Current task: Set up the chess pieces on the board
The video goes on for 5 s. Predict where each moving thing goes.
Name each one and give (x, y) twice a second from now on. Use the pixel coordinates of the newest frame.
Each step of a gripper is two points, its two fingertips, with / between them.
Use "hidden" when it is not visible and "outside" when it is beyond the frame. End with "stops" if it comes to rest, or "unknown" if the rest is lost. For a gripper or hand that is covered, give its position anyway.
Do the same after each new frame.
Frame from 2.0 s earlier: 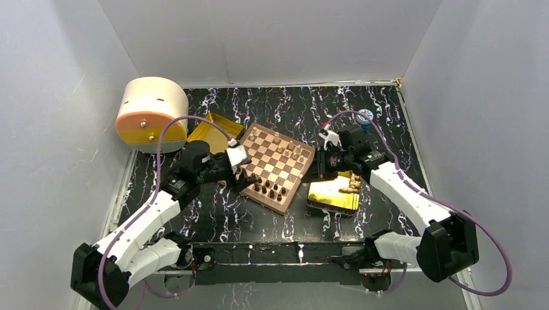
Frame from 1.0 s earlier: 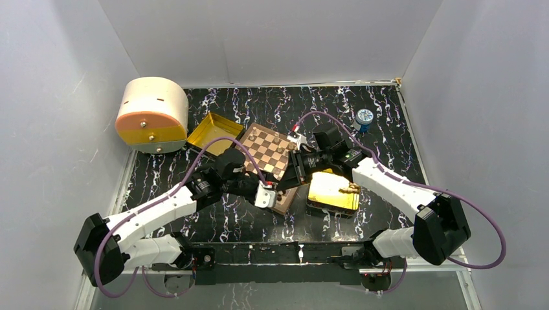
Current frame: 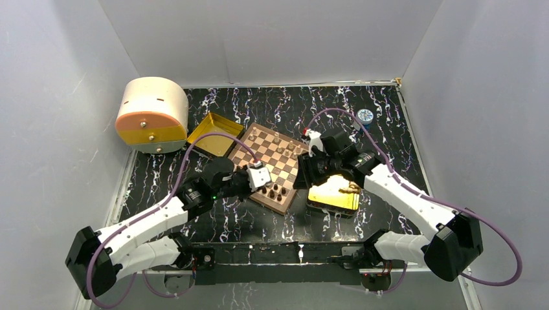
light wooden chess piece: hidden hidden (243, 164) (243, 164) (243, 164) (243, 164) (244, 165) (252, 166) (259, 168) hidden hidden
robot's left gripper: (262, 180)/(264, 185) (249, 166)/(252, 171) (236, 160)/(240, 164) (236, 160)/(240, 164) (237, 160)/(240, 164) (237, 161)/(240, 164) (241, 163)/(244, 167) (251, 166)/(255, 170) (259, 170)/(262, 173) (261, 169)/(264, 173) (257, 167)/(266, 176)
robot's right gripper: (294, 185)/(302, 182) (305, 195)/(312, 189) (308, 203)/(313, 197) (306, 197)/(310, 193) (302, 193)/(306, 190) (301, 190)/(307, 187) (297, 184)/(307, 179) (278, 167)/(287, 163) (261, 165)/(268, 162) (260, 169)/(262, 168) (262, 167)/(264, 166)

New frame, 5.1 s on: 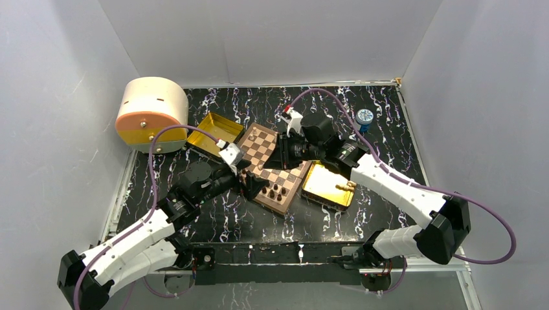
robot's left gripper: (252, 162)/(269, 179) (231, 159)/(254, 168) (205, 159)/(231, 166) (199, 160)/(226, 169) stops
robot's right gripper: (265, 164)/(266, 164) (269, 146)/(271, 145) (265, 138)/(267, 137) (266, 138)/(269, 137) (271, 137)/(273, 136) (270, 138)/(273, 137) (270, 137)/(273, 136) (270, 137)/(273, 136) (269, 137)/(272, 137) stops

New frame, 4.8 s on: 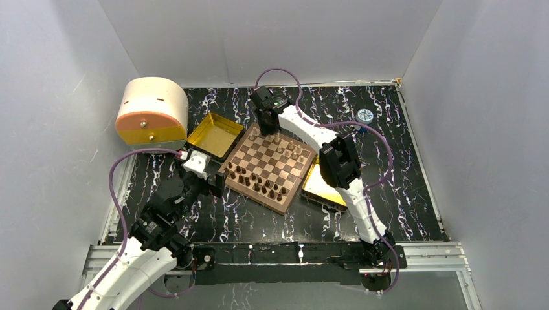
light wooden chess piece: hidden hidden hidden (342, 187) (342, 187) (342, 187) (342, 187) (342, 187) (342, 187) (342, 184) (334, 169)
robot's right gripper: (266, 135)/(272, 133) (266, 134)/(273, 132) (265, 119)/(273, 118) (297, 138)/(304, 136) (330, 169)/(336, 167) (332, 177)/(337, 173) (335, 182)/(339, 178) (336, 184)/(340, 180) (336, 185)/(340, 181) (338, 184)/(340, 182) (336, 167)/(337, 166)

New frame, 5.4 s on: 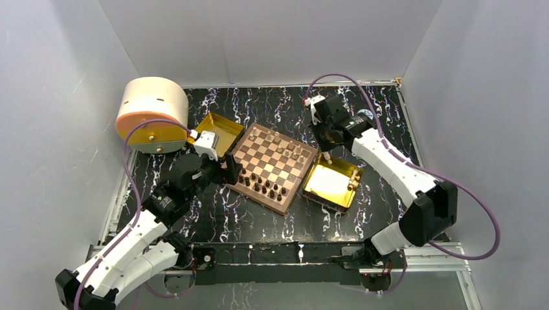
robot's left gripper: (220, 159)/(241, 164) (251, 151)/(266, 155) (271, 147)/(281, 150) (274, 147)/(281, 149) (272, 150)/(274, 151) (238, 147)/(241, 146) (219, 152)/(221, 151) (210, 161)/(213, 160) stops
robot's right gripper: (322, 146)/(323, 146) (294, 135)/(295, 135) (282, 134)/(283, 133) (280, 132)/(281, 132) (282, 130)/(283, 130) (284, 130)/(285, 130) (264, 132)/(265, 132) (253, 138)/(255, 137) (255, 148)/(258, 146) (250, 136)/(256, 133) (251, 148)/(256, 147)

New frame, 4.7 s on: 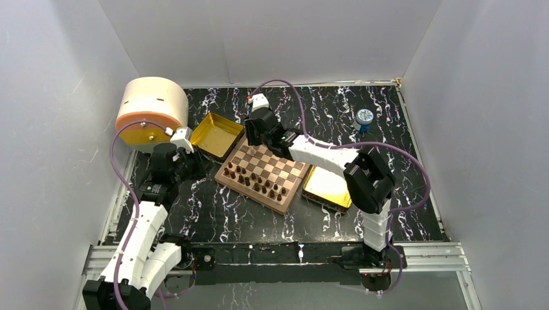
robot's right gripper: (247, 135)/(254, 133) (253, 150)/(256, 149) (256, 143)/(259, 142) (260, 134)/(262, 133) (261, 133)/(264, 133) (262, 134)/(264, 133) (262, 134)/(265, 133) stops

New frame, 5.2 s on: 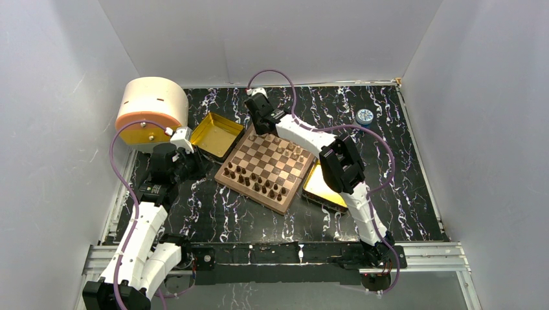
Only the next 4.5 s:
robot's left gripper: (210, 163)/(213, 163) (210, 163)/(213, 163) (210, 163)/(213, 163) (212, 164)/(215, 163) (225, 147)/(226, 145) (230, 137)/(230, 134) (230, 133)/(229, 131) (230, 133)/(229, 130) (228, 130)/(227, 128) (230, 136)/(229, 134)
robot's right gripper: (263, 128)/(264, 128) (263, 128)/(264, 128) (262, 128)/(265, 128) (259, 126)/(266, 124) (267, 126)/(275, 122) (247, 148)/(256, 137) (234, 144)/(243, 133) (226, 138)/(234, 129) (229, 132)/(229, 132) (231, 139)/(238, 131)

